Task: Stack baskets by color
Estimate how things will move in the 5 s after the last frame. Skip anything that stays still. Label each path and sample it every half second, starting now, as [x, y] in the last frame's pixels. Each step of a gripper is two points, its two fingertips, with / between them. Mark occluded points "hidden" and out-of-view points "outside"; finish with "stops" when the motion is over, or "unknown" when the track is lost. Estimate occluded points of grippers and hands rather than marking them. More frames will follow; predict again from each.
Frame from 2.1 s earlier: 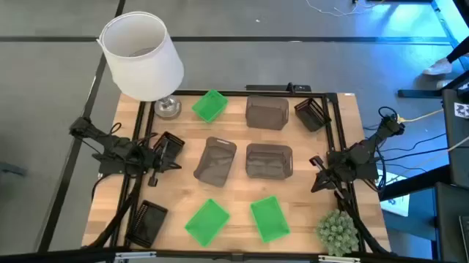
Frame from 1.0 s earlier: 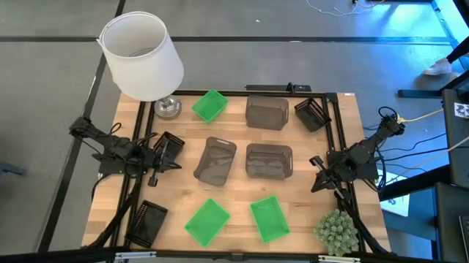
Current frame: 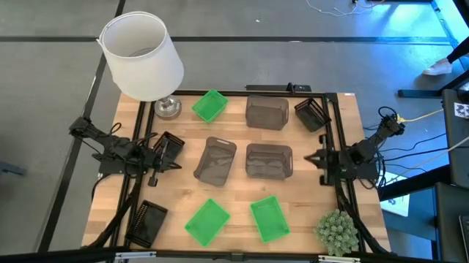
robot's left gripper: [181, 168]/[181, 168] [181, 168]/[181, 168] [176, 156]/[176, 156] [179, 152]/[179, 152] [179, 155]/[179, 155] [180, 156]/[180, 156] [180, 159]/[180, 159] [177, 160]/[179, 162] [179, 153]/[183, 156] [178, 150]/[182, 153] [177, 149]/[181, 152]

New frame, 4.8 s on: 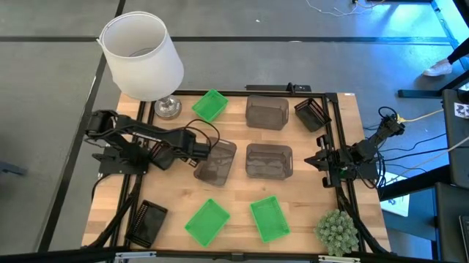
black slotted basket: [167, 150] [166, 150] [164, 150] [165, 164] [154, 205] [142, 226] [139, 232] [140, 228] [143, 226] [152, 208] [163, 189]
black slotted basket: [147, 224] [147, 224] [147, 224] [147, 224] [147, 224] [147, 224] [147, 224] [145, 224] [145, 225] [153, 209] [163, 190]
robot's left gripper: [177, 149]/[181, 152] [177, 149]/[180, 152] [175, 150]/[175, 150] [185, 160]/[185, 160] [173, 197]/[173, 197] [163, 218]/[163, 218] [159, 223]/[159, 223] [154, 218]/[154, 218] [159, 217]/[159, 217] [168, 203]/[168, 203] [181, 184]/[181, 184]
robot's right gripper: [305, 160]/[305, 160] [305, 160]/[305, 160] [305, 160]/[305, 160] [305, 160]/[305, 160] [305, 160]/[305, 160] [305, 160]/[305, 160] [305, 160]/[305, 160] [305, 159]/[305, 159] [304, 157]/[304, 156] [308, 169]/[308, 168] [310, 170]/[310, 169]

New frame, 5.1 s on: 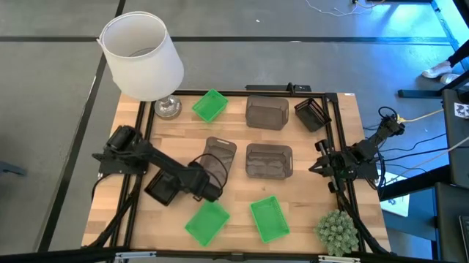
black slotted basket: [165, 186] [169, 178] [173, 177] stops
black slotted basket: [165, 186] [169, 179] [173, 177] stops
robot's left gripper: [181, 182]/[182, 183] [182, 175]/[185, 177] [183, 172]/[186, 175] [193, 161]/[196, 164] [205, 149]/[208, 153] [204, 136]/[207, 140] [203, 133]/[207, 137] [202, 123]/[206, 127] [197, 117]/[201, 120] [191, 111]/[195, 114] [191, 111]/[195, 115]
robot's right gripper: [310, 170]/[310, 169] [310, 161]/[310, 160] [315, 153]/[315, 152] [313, 145]/[313, 144] [328, 136]/[328, 136] [325, 139]/[326, 139] [324, 133]/[325, 133] [324, 136]/[324, 136] [310, 123]/[310, 123] [297, 121]/[298, 120] [296, 114]/[302, 111]

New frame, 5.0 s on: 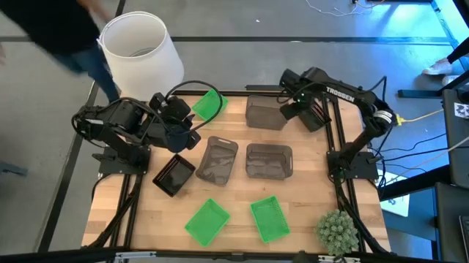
black slotted basket: [312, 115] [312, 115] [312, 115] [313, 113] [315, 110] [317, 107] [303, 103] [277, 100] [267, 99] stops
robot's left gripper: [191, 111]/[195, 115] [192, 112]/[195, 116] [192, 112]/[195, 116] [192, 112]/[195, 116] [192, 112]/[195, 116] [192, 112]/[195, 116] [192, 113]/[195, 117] [188, 146]/[191, 149] [159, 174]/[162, 176] [163, 173]/[166, 175] [169, 165]/[172, 167]
robot's right gripper: [296, 114]/[302, 111] [298, 116]/[304, 113] [297, 117]/[303, 114] [297, 115]/[298, 114] [299, 114]/[300, 114] [305, 109]/[305, 109] [292, 108]/[292, 107] [270, 110]/[270, 110] [265, 110]/[265, 110] stops

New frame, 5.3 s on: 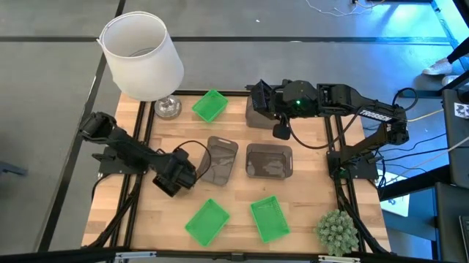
black slotted basket: [174, 176] [175, 169] [176, 162] [177, 156] [178, 156] [178, 156] [177, 155] [176, 154] [176, 153] [178, 151] [180, 150]
black slotted basket: [174, 176] [175, 169] [176, 162] [177, 156] [178, 156] [178, 156] [177, 155] [176, 154] [176, 153] [178, 152] [180, 150]
black slotted basket: [267, 99] [259, 101] [251, 103] [237, 110] [203, 131] [186, 144] [184, 143] [181, 141] stops
robot's left gripper: [174, 162]/[177, 165] [179, 147]/[182, 149] [187, 140]/[190, 142] [187, 139]/[190, 142] [173, 142]/[175, 145] [167, 136]/[169, 139] stops
robot's right gripper: [265, 110]/[265, 110] [265, 110]/[265, 110] [265, 111]/[265, 110] [242, 121]/[242, 121] [209, 144]/[209, 143] [193, 156]/[193, 156] [194, 154]/[194, 154] [188, 148]/[188, 148] [184, 156]/[184, 155] [187, 152]/[187, 152] [190, 147]/[190, 147]

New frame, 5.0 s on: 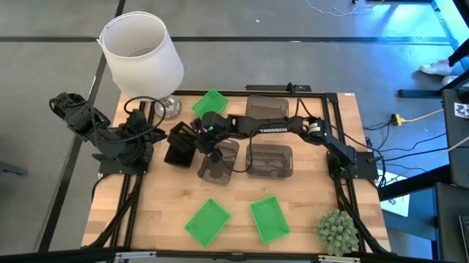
robot's left gripper: [166, 133]/[168, 136] [166, 132]/[167, 136] [164, 132]/[166, 135] [163, 132]/[165, 136] [162, 131]/[163, 135] [162, 130]/[164, 133] [162, 129]/[164, 132] [162, 126]/[164, 130] [162, 123]/[164, 126] stops
robot's right gripper: [190, 147]/[190, 147] [193, 151]/[191, 149] [193, 144]/[192, 140] [207, 141]/[206, 137] [242, 159]/[241, 155] [257, 152]/[257, 148] [272, 145]/[272, 141] [279, 144]/[279, 140] [277, 145]/[277, 142] stops

